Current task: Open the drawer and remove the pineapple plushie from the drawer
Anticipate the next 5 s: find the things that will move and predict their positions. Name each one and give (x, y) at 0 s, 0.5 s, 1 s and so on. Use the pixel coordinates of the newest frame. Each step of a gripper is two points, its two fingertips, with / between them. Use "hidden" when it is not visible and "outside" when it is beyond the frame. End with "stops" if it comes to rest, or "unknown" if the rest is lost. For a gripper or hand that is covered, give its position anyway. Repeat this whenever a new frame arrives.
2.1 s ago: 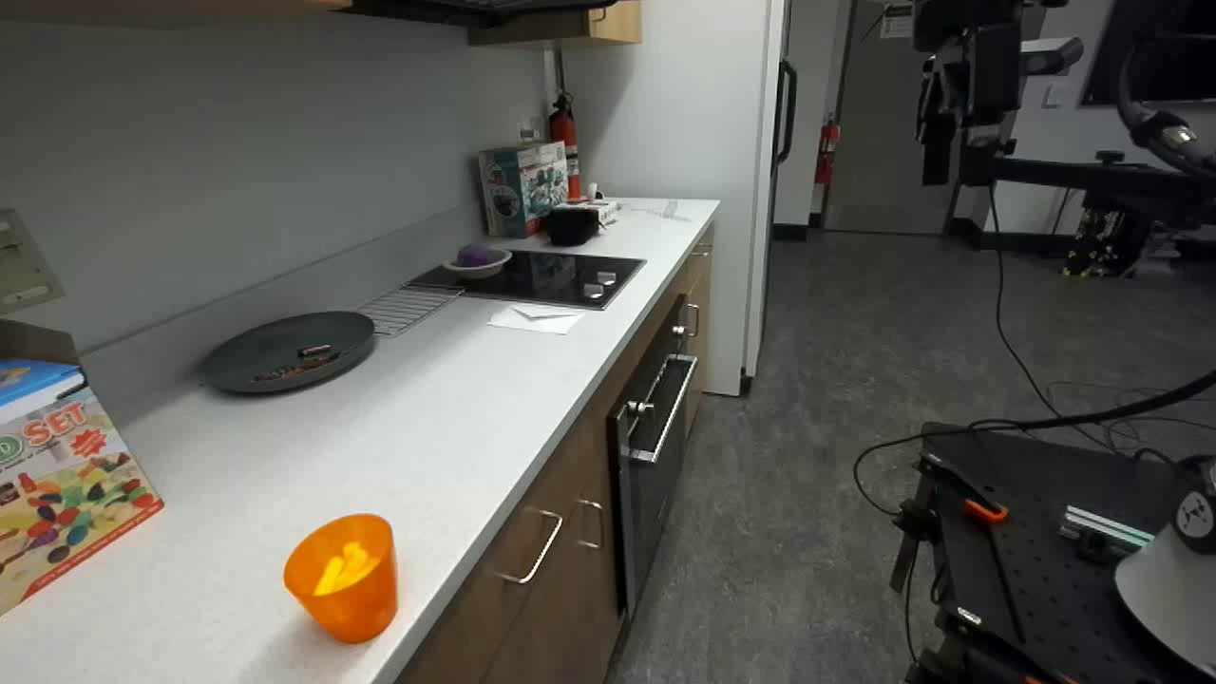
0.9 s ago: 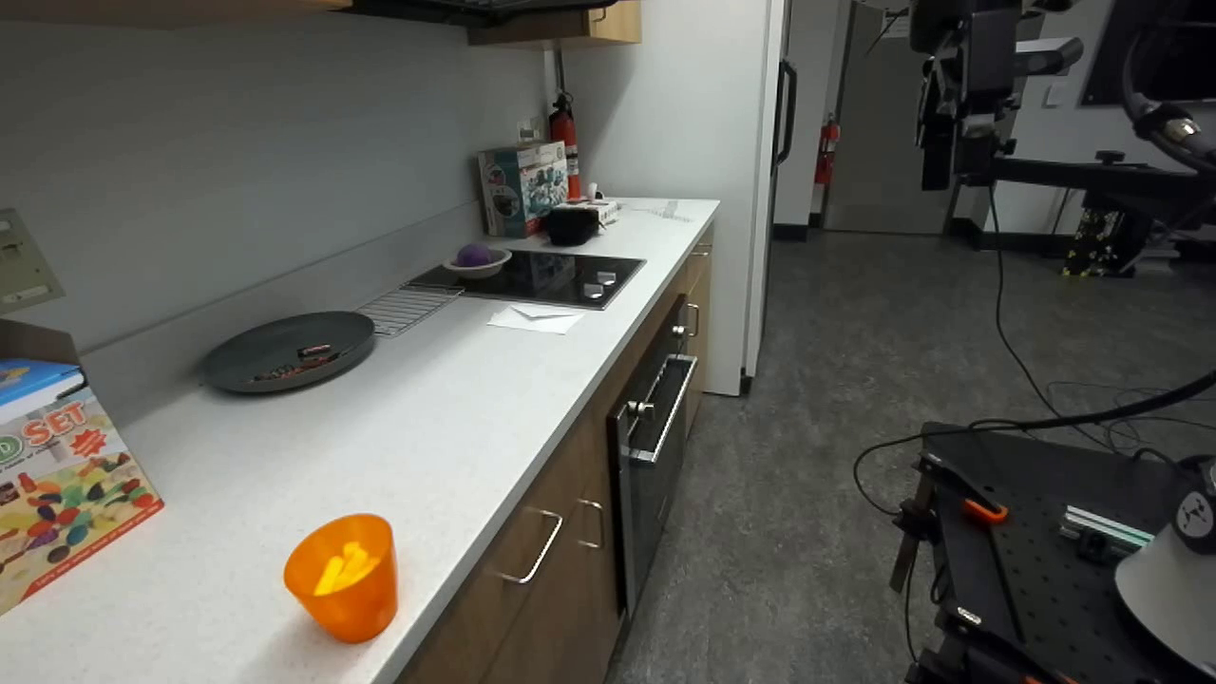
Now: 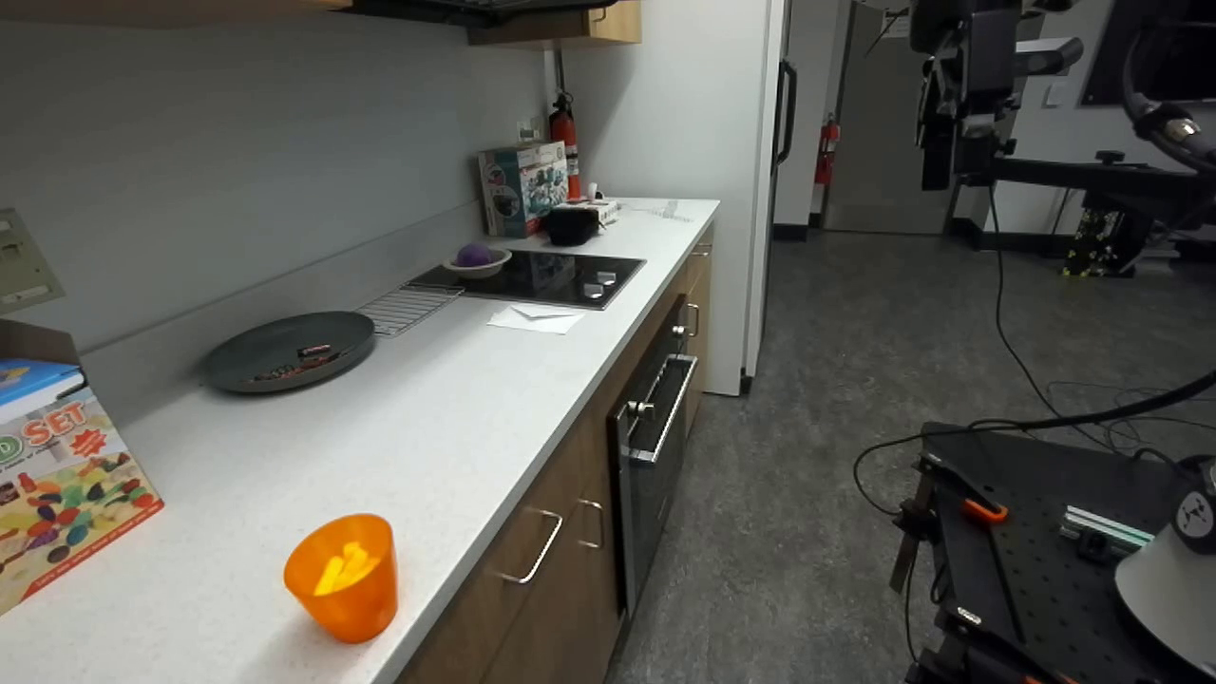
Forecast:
gripper: (934, 188)/(964, 174) (923, 218)/(954, 218) (852, 286)/(865, 315) (784, 356)/(778, 406) (776, 369)/(768, 422) (759, 375)/(747, 424) (699, 391)/(672, 431) (668, 418)/(632, 450) (668, 417)/(632, 450) (667, 423)/(630, 455) (667, 459)/(624, 487)

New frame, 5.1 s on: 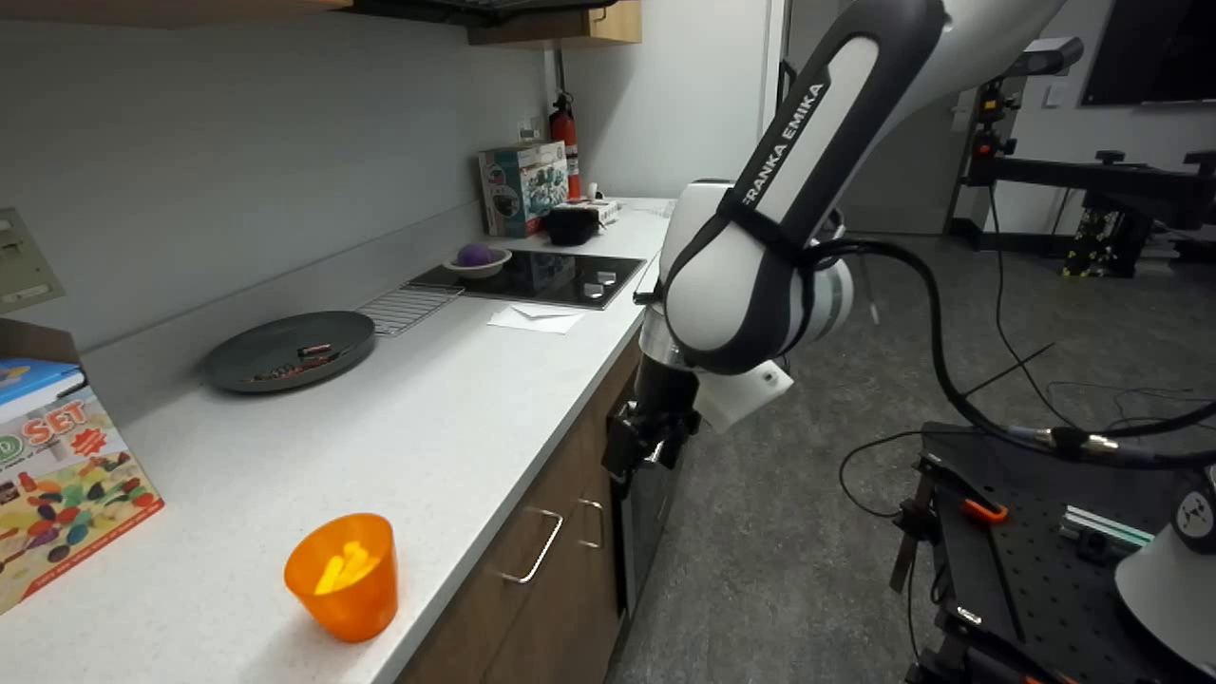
wooden drawer with metal handle: (513, 553) (513, 553) (513, 553) (513, 553) (513, 553) (518, 554) (532, 557) (548, 559) (563, 561) (576, 562) (576, 562)
gripper: (663, 465)/(620, 492) (627, 492)/(578, 514) (602, 498)/(552, 511) (605, 504)/(555, 515) (599, 509)/(551, 521) (611, 512)/(561, 522) (646, 519)/(595, 530) (708, 532)/(656, 546) (767, 531)/(714, 540) (754, 536)/(698, 556) (785, 507)/(737, 552)

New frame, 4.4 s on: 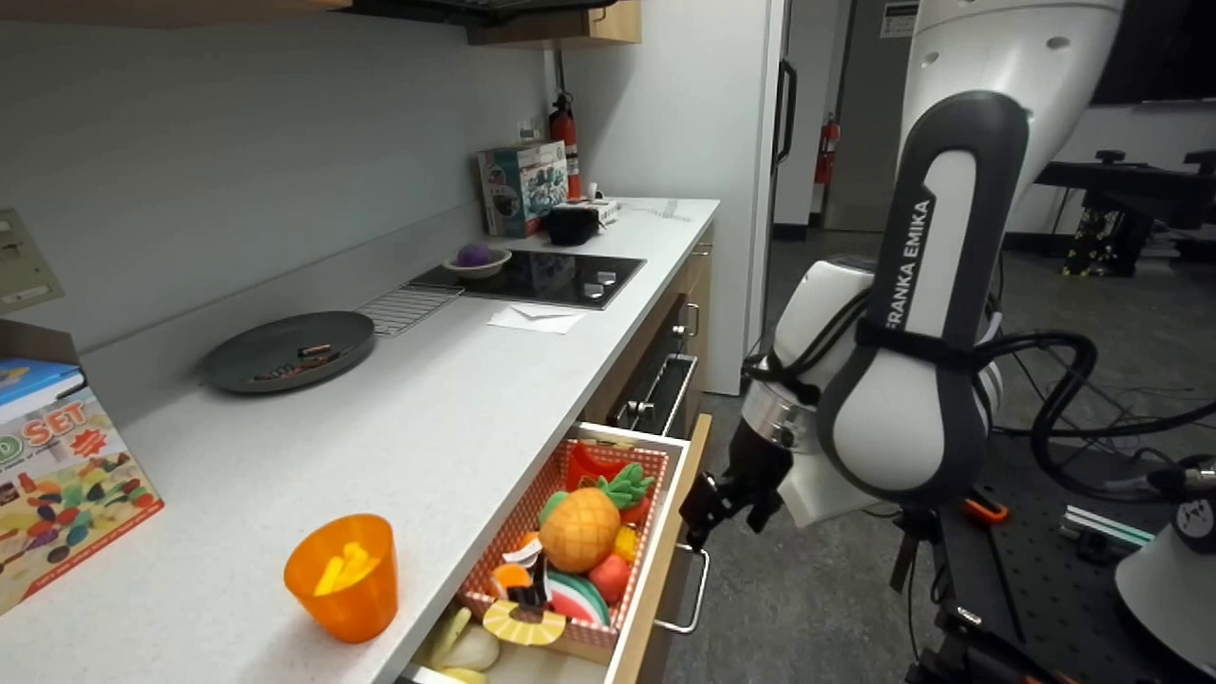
wooden drawer with metal handle: (576, 562) (576, 562) (576, 562) (576, 562) (576, 562) (589, 564) (611, 567) (633, 569) (643, 570) stops
pineapple plushie: (589, 521) (589, 521) (589, 521) (589, 521) (589, 521) (609, 526) (643, 535) (677, 544) (690, 547) stops
gripper: (748, 526)/(693, 543) (780, 525)/(728, 566) (729, 403)/(686, 452) (668, 369)/(626, 406) (662, 435)/(626, 473) (666, 470)/(635, 509) (687, 482)/(655, 521) (754, 507)/(717, 549) (769, 497)/(732, 544) (741, 474)/(707, 523) (713, 480)/(680, 526)

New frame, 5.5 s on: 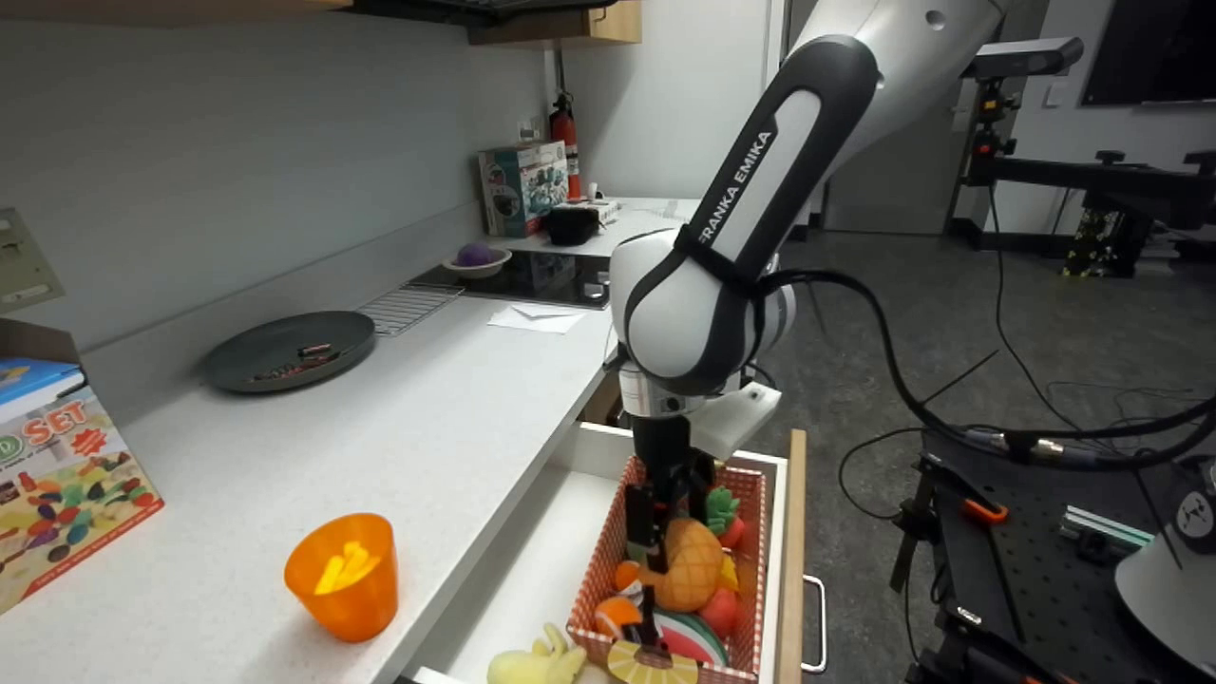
pineapple plushie: (686, 555) (681, 560) (680, 545) (632, 499) (552, 434) (495, 397) (467, 395) (452, 406) (445, 418) stops
gripper: (698, 525)/(661, 565) (684, 545)/(661, 567) (678, 538)/(670, 548) (659, 501)/(652, 512) (556, 414)/(547, 423) (489, 374)/(480, 381) (470, 382)/(461, 387) (462, 386)/(430, 403) (446, 381)/(388, 411) (465, 388)/(404, 424) (545, 408)/(489, 450)

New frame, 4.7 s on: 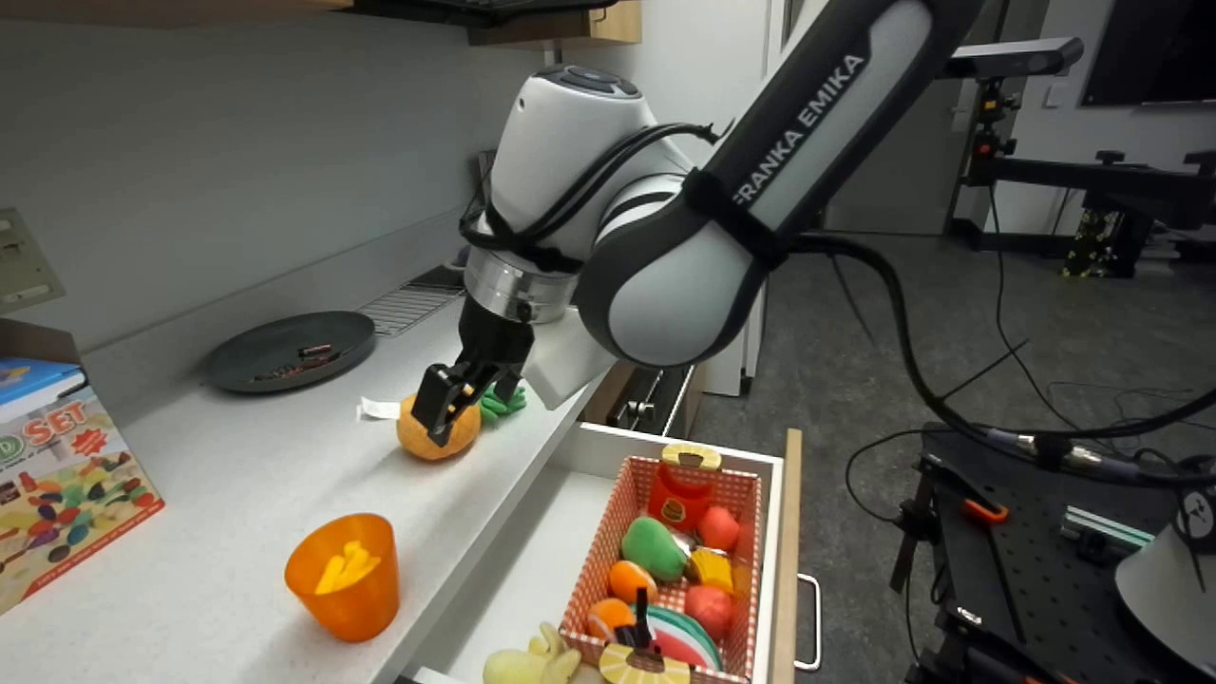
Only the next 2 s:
gripper: (497, 395)/(438, 434) (589, 418)/(537, 462) (662, 419)/(619, 466) (717, 435)/(680, 492) (717, 435)/(679, 491)

